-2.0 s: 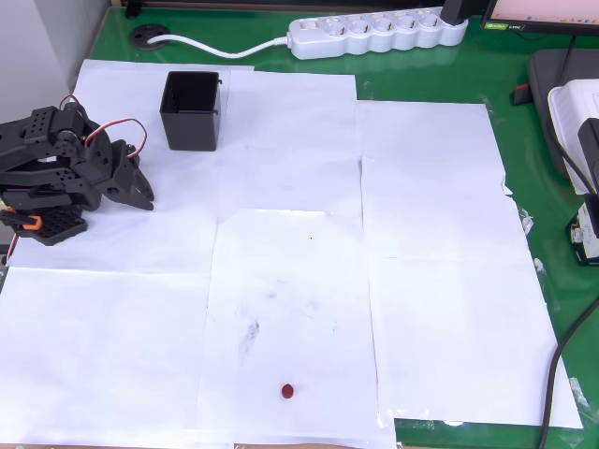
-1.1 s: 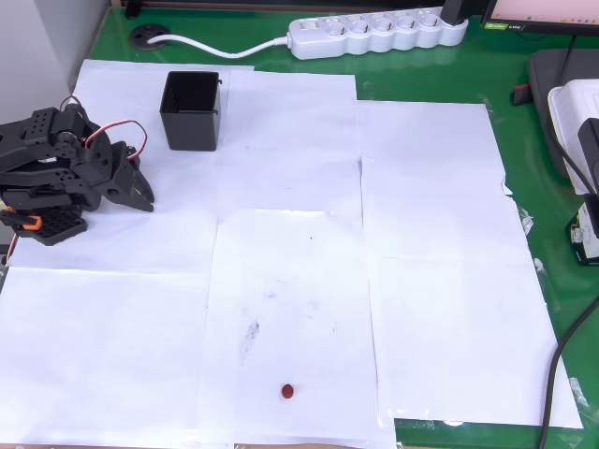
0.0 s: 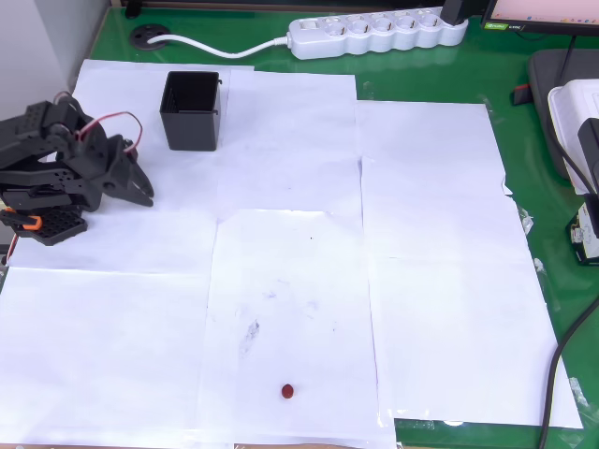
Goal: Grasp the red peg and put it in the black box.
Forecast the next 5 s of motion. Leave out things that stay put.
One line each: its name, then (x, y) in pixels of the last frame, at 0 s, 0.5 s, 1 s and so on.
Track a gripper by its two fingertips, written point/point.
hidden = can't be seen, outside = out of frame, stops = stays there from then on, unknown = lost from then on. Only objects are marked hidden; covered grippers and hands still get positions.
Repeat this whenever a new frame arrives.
black robot gripper: (152, 205)/(153, 195) (153, 182)/(156, 173) (186, 229)/(191, 219) (213, 287)/(220, 276) (219, 337)/(227, 327) (223, 353)/(231, 342) (240, 370)/(247, 360) (255, 384)/(262, 373) (258, 384)/(285, 344) (259, 390)/(293, 339) (263, 396)/(299, 342)

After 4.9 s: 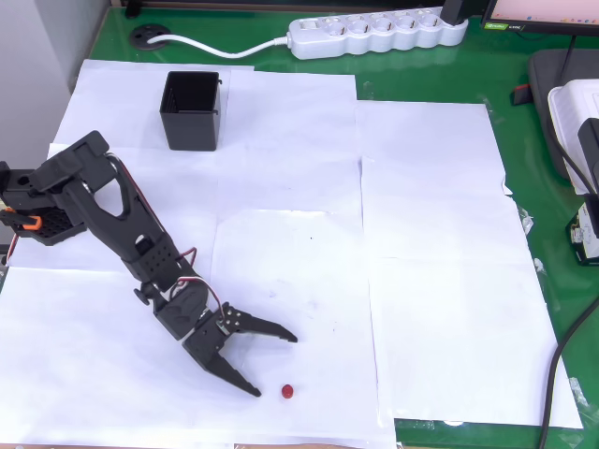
red peg: (287, 391) (287, 391) (287, 391) (287, 391) (287, 391) (287, 391) (291, 386) (301, 370) (301, 370) (301, 370) (322, 222)
black robot gripper: (260, 395)/(297, 340) (274, 402)/(309, 347) (282, 406)/(315, 351) (285, 407)/(317, 352) (285, 407)/(317, 352) (286, 405)/(318, 350) (291, 398)/(321, 346) (303, 383)/(311, 369) (303, 383)/(311, 369) (302, 383)/(310, 369) (323, 233)/(329, 221)

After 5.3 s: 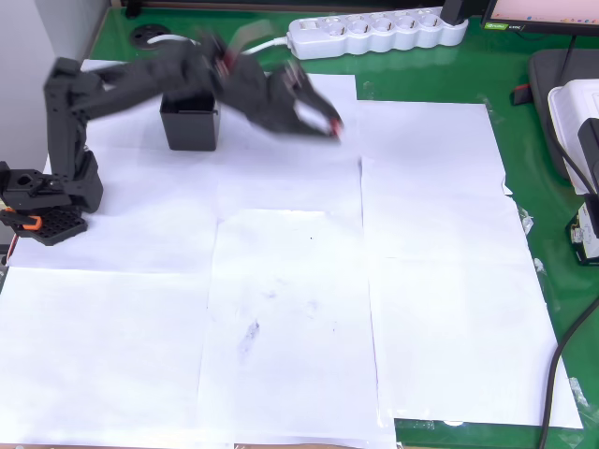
red peg: (335, 127) (220, 21) (195, 50) (182, 65) hidden hidden hidden hidden hidden hidden hidden
black robot gripper: (337, 138)/(342, 125) (224, 33)/(224, 16) (194, 62)/(195, 47) (179, 78)/(182, 64) (182, 90)/(185, 75) (186, 103)/(189, 86) (191, 91)/(192, 73) (192, 78)/(191, 59) (168, 130)/(170, 111) (153, 193)/(156, 175) (154, 201)/(156, 191)

